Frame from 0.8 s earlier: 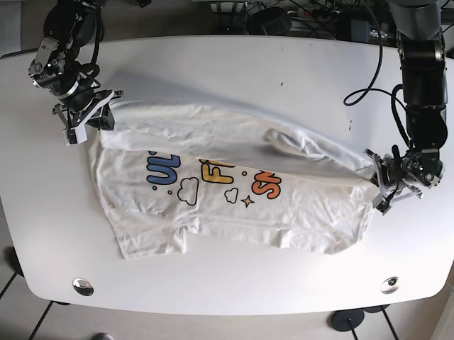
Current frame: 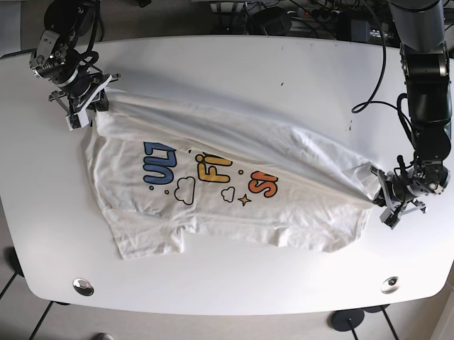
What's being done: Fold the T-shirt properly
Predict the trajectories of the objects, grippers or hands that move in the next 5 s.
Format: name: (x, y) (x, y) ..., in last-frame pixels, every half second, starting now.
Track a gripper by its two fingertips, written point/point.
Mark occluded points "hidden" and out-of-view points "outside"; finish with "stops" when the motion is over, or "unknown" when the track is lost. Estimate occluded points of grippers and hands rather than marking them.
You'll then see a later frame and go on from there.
white T-shirt with colorful print: (224, 175) (222, 174) (227, 168) (233, 152) (234, 135) stops
robot's left gripper: (380, 208)/(379, 207) (393, 208)/(380, 201) (360, 176)/(357, 174) (400, 119)/(399, 118) (414, 97)/(413, 97) (411, 161)/(407, 160) (396, 205)/(393, 205) (391, 193)/(388, 193) (380, 185)/(377, 184) (384, 182)/(384, 182) (387, 176)/(387, 176)
robot's right gripper: (102, 111)/(100, 111) (107, 118)/(103, 118) (115, 95)/(99, 96) (101, 92)/(99, 92) (109, 76)/(82, 81) (123, 159)/(95, 165) (129, 193)/(106, 193) (131, 188)/(129, 188) (131, 188)/(129, 188) (141, 190)/(129, 191) (142, 192)/(127, 192)

